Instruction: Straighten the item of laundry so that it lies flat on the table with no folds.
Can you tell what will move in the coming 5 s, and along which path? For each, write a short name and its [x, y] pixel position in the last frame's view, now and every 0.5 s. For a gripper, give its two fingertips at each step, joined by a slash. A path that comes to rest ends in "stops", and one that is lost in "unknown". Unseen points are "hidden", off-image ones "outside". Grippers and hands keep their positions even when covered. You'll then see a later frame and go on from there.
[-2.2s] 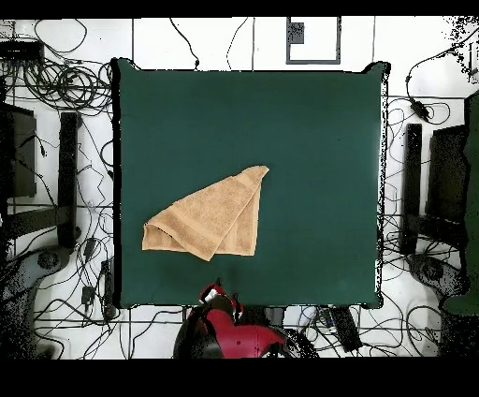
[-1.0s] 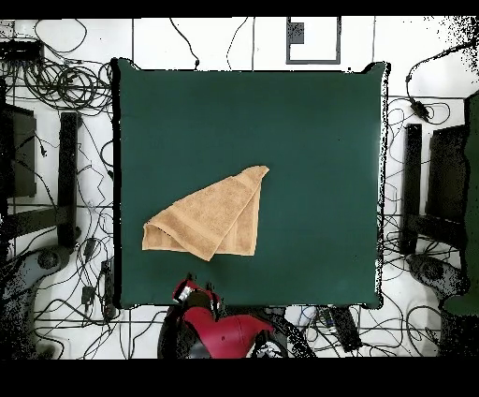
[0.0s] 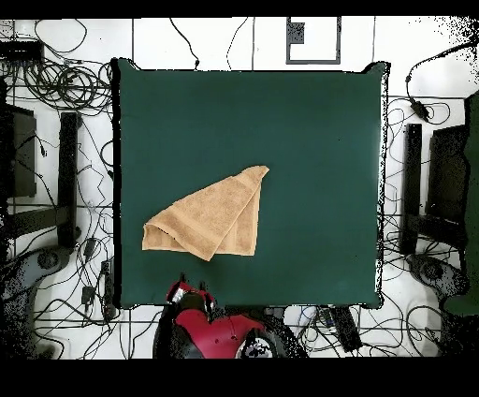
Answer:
gripper: [189, 274]/[202, 280] [193, 285]/[205, 290] [207, 282]/[219, 288] [213, 274]/[225, 280] [212, 271]/[225, 277] [207, 275]/[220, 281] [196, 289]/[209, 294] [197, 294]/[209, 299] [205, 292]/[216, 297] [205, 287]/[217, 292] [208, 288]/[219, 294]

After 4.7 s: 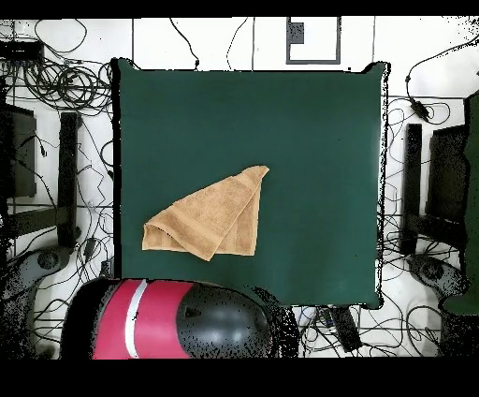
gripper: [205, 287]/[217, 292] [212, 287]/[223, 294] [230, 290]/[240, 300] [234, 276]/[245, 287] [233, 273]/[244, 282] [227, 285]/[239, 294] [223, 309]/[236, 317] [238, 298]/[251, 307] [256, 268]/[269, 278] [261, 236]/[274, 246] [258, 221]/[271, 231]

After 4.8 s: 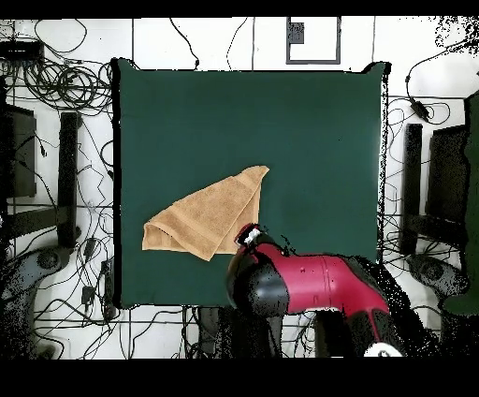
gripper: [261, 226]/[273, 237] [254, 215]/[266, 224] [250, 204]/[262, 213] [244, 200]/[257, 208] [218, 204]/[231, 210] [200, 211]/[214, 215] [211, 216]/[224, 221] [233, 213]/[245, 219] [232, 218]/[244, 223] stops

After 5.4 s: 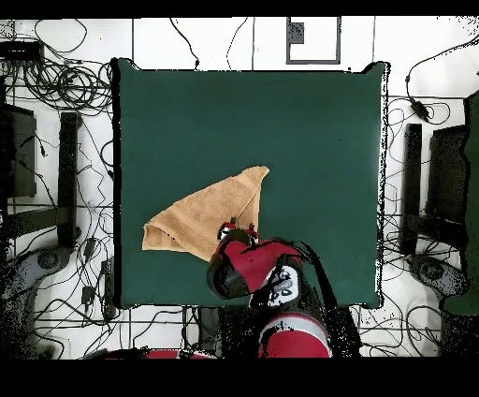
gripper: [241, 219]/[254, 224] [255, 217]/[268, 223] [254, 216]/[266, 223] [243, 223]/[256, 229] [227, 232]/[240, 238] [217, 238]/[229, 244] [223, 243]/[235, 250] [231, 249]/[242, 258] [229, 247]/[240, 255] [221, 250]/[232, 258] [209, 253]/[221, 259]

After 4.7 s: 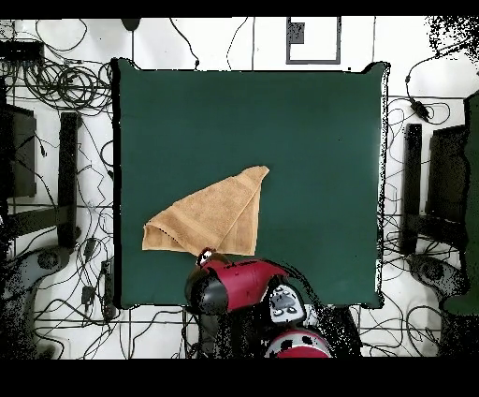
gripper: [218, 251]/[229, 259] [209, 253]/[221, 259] [209, 254]/[221, 259] [210, 255]/[222, 260] [211, 256]/[223, 261] [224, 260]/[224, 260] [232, 266]/[232, 266] [233, 265]/[233, 265] [234, 264]/[234, 264] [237, 267]/[237, 267] [235, 252]/[242, 258]

